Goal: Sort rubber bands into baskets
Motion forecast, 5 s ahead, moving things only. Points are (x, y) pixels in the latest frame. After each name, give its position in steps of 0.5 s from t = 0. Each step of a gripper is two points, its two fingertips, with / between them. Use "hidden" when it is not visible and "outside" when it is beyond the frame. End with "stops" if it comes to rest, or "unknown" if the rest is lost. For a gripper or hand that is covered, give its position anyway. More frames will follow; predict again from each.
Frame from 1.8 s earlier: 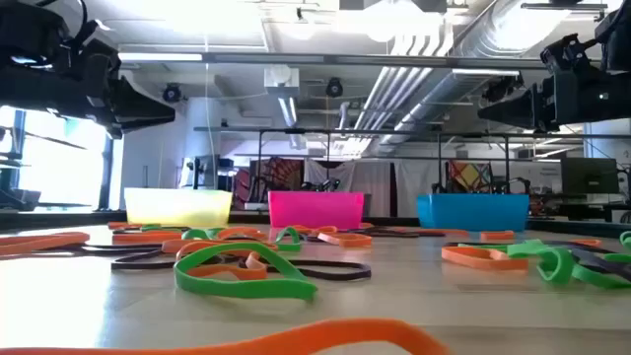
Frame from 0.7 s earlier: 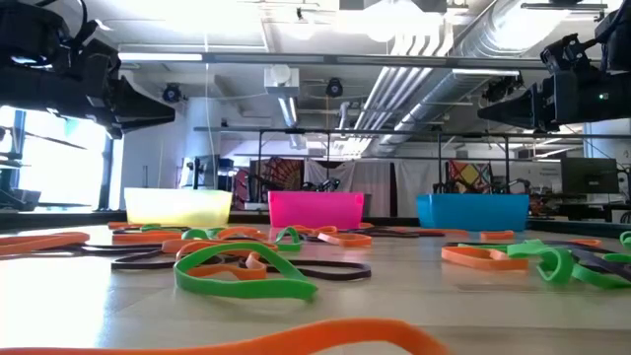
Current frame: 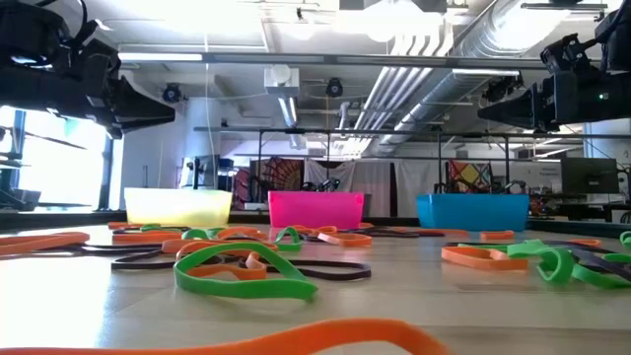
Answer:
robot's right gripper: (479, 115)/(479, 115) (479, 115)/(479, 115) (479, 115)/(479, 115) (479, 115)/(479, 115) (478, 99)/(478, 99) (480, 82)/(480, 82) (473, 96)/(473, 96) (467, 168)/(470, 173) (456, 201)/(464, 206) (444, 231)/(452, 229) (426, 212)/(428, 212)

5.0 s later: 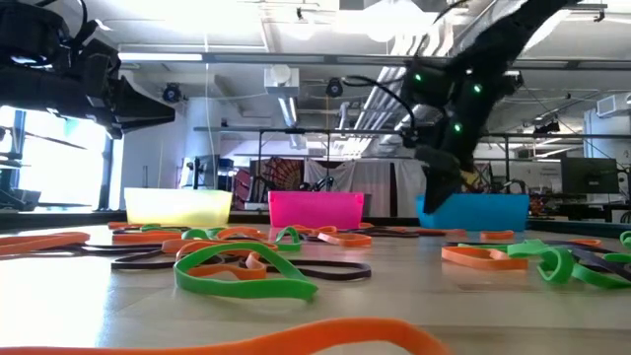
orange rubber band: (440, 232) (440, 232) (440, 232) (440, 232) (435, 221) (388, 186) (326, 168) (318, 183) hidden hidden hidden
robot's right gripper: (426, 212)/(428, 212) (445, 201)/(450, 202) (453, 224)/(460, 224) (454, 238)/(459, 237) (464, 224)/(464, 224) (386, 191)/(386, 191) (338, 166)/(338, 166) (329, 188)/(331, 188) (337, 168)/(339, 169) (346, 164)/(346, 164) (428, 184)/(429, 184)

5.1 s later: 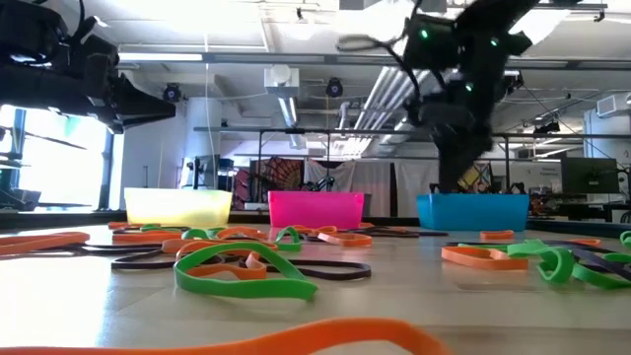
orange rubber band: (497, 235) (496, 235) (494, 235) (492, 235) (490, 234) (466, 225) (389, 179) (344, 176) hidden hidden hidden
robot's left gripper: (176, 112)/(176, 108) (177, 102)/(177, 97) (177, 99)/(177, 99) (175, 94)/(175, 93) (174, 107)/(174, 106) stops
robot's right gripper: (445, 196)/(446, 196) (485, 238)/(495, 237) (481, 236)/(487, 236) (471, 227)/(477, 227) (468, 235)/(474, 235) (461, 228)/(461, 228) (371, 157)/(371, 157) (323, 164)/(323, 164) (327, 185)/(327, 185) (323, 175)/(329, 176) (308, 151)/(309, 151)

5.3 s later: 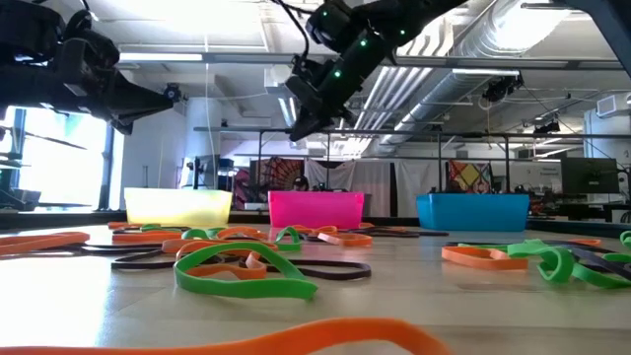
orange rubber band: (381, 227) (381, 227) (381, 227) (381, 227) (381, 227) (381, 227) (381, 227) (381, 227) (364, 214) (344, 198) (332, 188)
robot's left gripper: (173, 104)/(173, 104) (172, 103)/(172, 103) (174, 108)/(174, 107) (175, 107)/(175, 106) (175, 107)/(175, 107) (175, 108)/(175, 108) (174, 112)/(174, 112) (175, 119)/(175, 119) stops
robot's right gripper: (291, 138)/(291, 138) (278, 139)/(278, 139) (341, 155)/(341, 155) (358, 206)/(364, 206) (367, 225)/(371, 226) (356, 215)/(356, 215) (366, 213)/(372, 214) (367, 232)/(371, 232) (334, 196)/(334, 196) (321, 162)/(321, 162) (324, 192)/(324, 192)

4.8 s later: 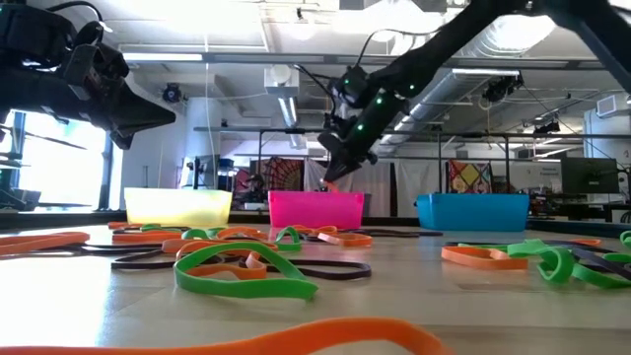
orange rubber band: (125, 225) (125, 225) (125, 225) (125, 225) (125, 225) (125, 225) (125, 225) (126, 224) (126, 224) (177, 194) (238, 164)
robot's left gripper: (175, 119)/(175, 119) (175, 119)/(175, 119) (178, 119)/(178, 119) (179, 129)/(179, 129) (180, 152)/(180, 152) (172, 185)/(173, 185) (139, 216)/(146, 217) (145, 226)/(151, 227) (142, 226)/(142, 226) (185, 197)/(185, 197) (244, 144)/(244, 144)
robot's right gripper: (325, 183)/(325, 183) (321, 206)/(321, 206) (321, 210)/(324, 210) (307, 164)/(307, 164) (327, 146)/(327, 146) (343, 146)/(343, 146) (339, 145)/(339, 145) (339, 145)/(339, 145) (339, 145)/(339, 145) (341, 148)/(341, 148) (350, 161)/(350, 161)

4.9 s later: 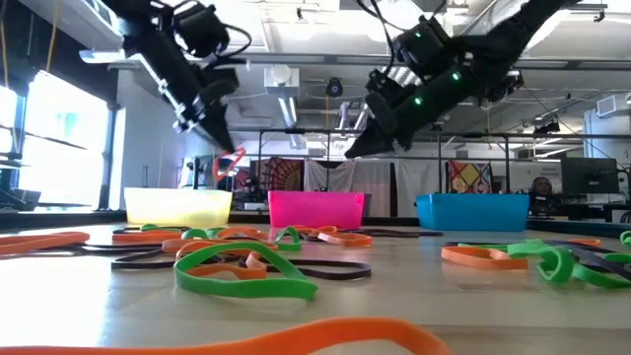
orange rubber band: (229, 164) (275, 167) hidden hidden hidden hidden hidden hidden hidden hidden hidden
robot's left gripper: (234, 150)/(234, 150) (284, 153)/(284, 153) (301, 185)/(301, 185) (296, 204)/(296, 204) (294, 199)/(297, 199) (298, 171)/(300, 171) (279, 134)/(280, 134) (257, 130)/(258, 129) (259, 126)/(259, 125) stops
robot's right gripper: (346, 157)/(346, 157) (353, 165)/(353, 165) (354, 165)/(354, 165) (354, 165)/(354, 165) (354, 165)/(354, 165) (353, 165)/(353, 165) (340, 154)/(342, 157) (328, 187)/(334, 190) (325, 219)/(333, 220) (328, 231)/(336, 232) (326, 230)/(334, 232)

